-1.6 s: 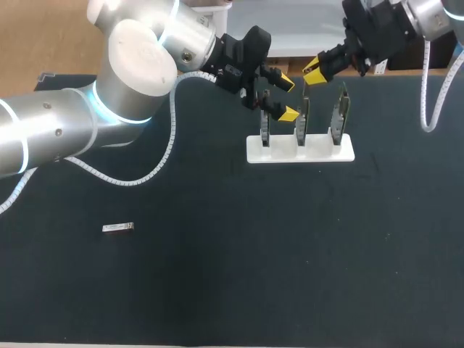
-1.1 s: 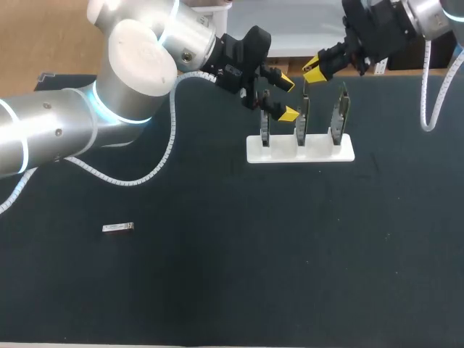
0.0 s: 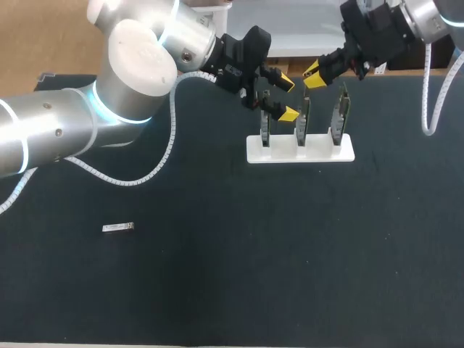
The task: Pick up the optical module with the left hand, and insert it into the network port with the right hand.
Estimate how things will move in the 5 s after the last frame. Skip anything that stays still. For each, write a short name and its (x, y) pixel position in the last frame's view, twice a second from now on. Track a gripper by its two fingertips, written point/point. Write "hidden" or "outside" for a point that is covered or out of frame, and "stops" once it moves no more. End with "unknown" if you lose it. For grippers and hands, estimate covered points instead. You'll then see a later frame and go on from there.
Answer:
silver optical module: (306, 83) (306, 86) (306, 87) (306, 87) (306, 89) (305, 95) (304, 100) stops
robot's right gripper: (307, 84)/(307, 80) (306, 86)/(306, 72) (315, 73)/(311, 51) (307, 69)/(306, 65) (307, 74)/(307, 74) (305, 84)/(305, 84) (304, 87)/(304, 87) (304, 85)/(304, 85) (319, 69)/(319, 69) (359, 71)/(358, 70) (367, 82)/(366, 82)

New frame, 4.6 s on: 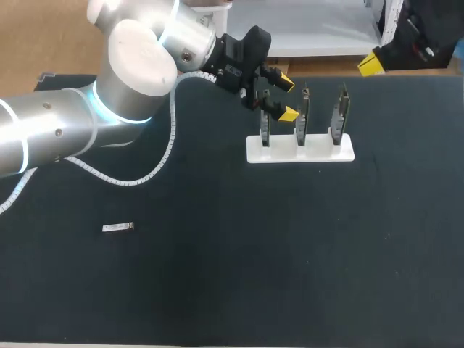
robot's left gripper: (291, 89)/(295, 116) (291, 89)/(295, 116) (291, 89)/(295, 116) (291, 89)/(295, 116) (293, 76)/(296, 105) (261, 50)/(260, 88) (148, 94)/(147, 136) (76, 178)/(79, 226) (90, 198)/(88, 241) (107, 203)/(101, 243) (111, 216)/(107, 254)
robot's right gripper: (361, 73)/(361, 73) (367, 84)/(367, 83) (366, 85)/(366, 84) (367, 90)/(362, 79) (371, 96)/(360, 74) stops

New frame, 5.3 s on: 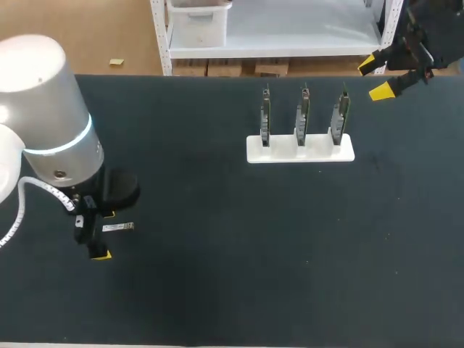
silver optical module: (118, 227) (118, 227) (118, 227) (124, 204) (131, 159) (137, 55) hidden hidden (314, 13) (324, 24) (338, 39)
robot's left gripper: (109, 217)/(105, 256) (109, 217)/(105, 255) (110, 223)/(106, 250) (108, 233)/(107, 239) (120, 168)/(121, 173) (135, 37)/(137, 42) outside (265, 3)/(265, 9) (303, 17)/(304, 22) (323, 37)/(324, 41) (339, 53)/(340, 57)

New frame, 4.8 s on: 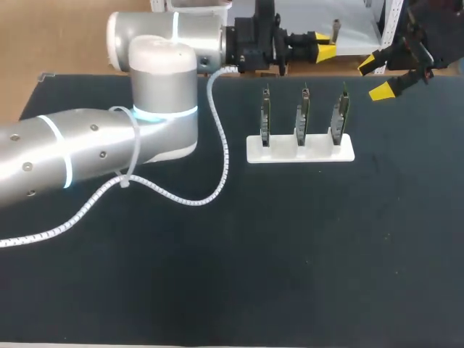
silver optical module: (335, 35) (342, 44) (349, 54) (351, 60) (351, 63) (351, 66) stops
robot's left gripper: (333, 46)/(334, 50) (347, 57)/(348, 61) (349, 64)/(351, 67) (349, 72)/(350, 76) (350, 77)/(351, 80) stops

